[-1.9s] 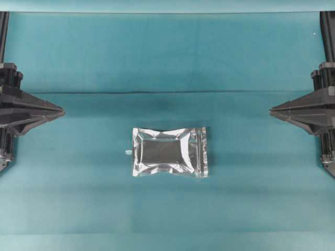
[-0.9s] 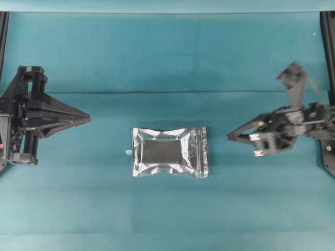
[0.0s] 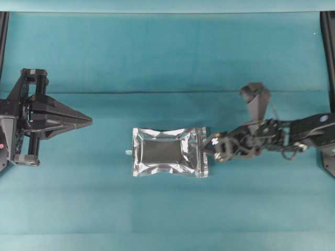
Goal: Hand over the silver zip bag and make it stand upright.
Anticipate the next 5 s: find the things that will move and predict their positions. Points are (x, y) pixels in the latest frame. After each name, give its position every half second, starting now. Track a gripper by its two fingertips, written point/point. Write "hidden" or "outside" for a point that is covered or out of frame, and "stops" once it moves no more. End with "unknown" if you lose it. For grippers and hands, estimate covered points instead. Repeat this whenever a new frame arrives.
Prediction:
silver zip bag: (170, 152) (170, 152) (166, 153) (166, 151) (180, 150) (183, 147) (171, 146) (170, 143) stops
robot's left gripper: (94, 119)/(94, 120) (94, 120)/(94, 120) (95, 119)/(95, 119) (95, 118)/(95, 118) (94, 119)/(94, 119) (92, 119)/(91, 119) (91, 119)/(91, 120) (89, 120)/(89, 120) (89, 118)/(89, 119) (106, 111)/(106, 146) (131, 125)/(133, 154)
robot's right gripper: (197, 147)/(218, 142) (183, 152)/(204, 147) (186, 152)/(198, 149) (190, 147)/(190, 147) (197, 138)/(197, 138) (188, 134)/(188, 134) (170, 134)/(170, 134) (169, 130)/(169, 130) (168, 132)/(168, 132) stops

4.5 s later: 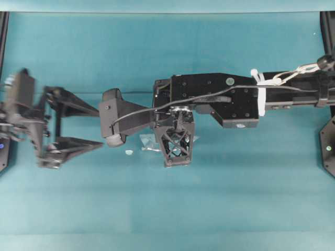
robot's left gripper: (106, 111)/(105, 146) (131, 125)/(132, 154) (158, 127)/(161, 156) (168, 128)/(172, 154) (171, 134)/(172, 146) (171, 135)/(172, 146) (171, 136)/(172, 146) (170, 137)/(171, 147) (169, 138)/(170, 148) stops
robot's right gripper: (167, 133)/(167, 133) (168, 134)/(168, 134) (167, 134)/(167, 134) (167, 134)/(167, 134) (168, 134)/(168, 134) (169, 134)/(169, 133) (170, 151)/(166, 113) (181, 135)/(182, 96) (197, 138)/(202, 98) (207, 143)/(211, 103) (226, 145)/(226, 104)

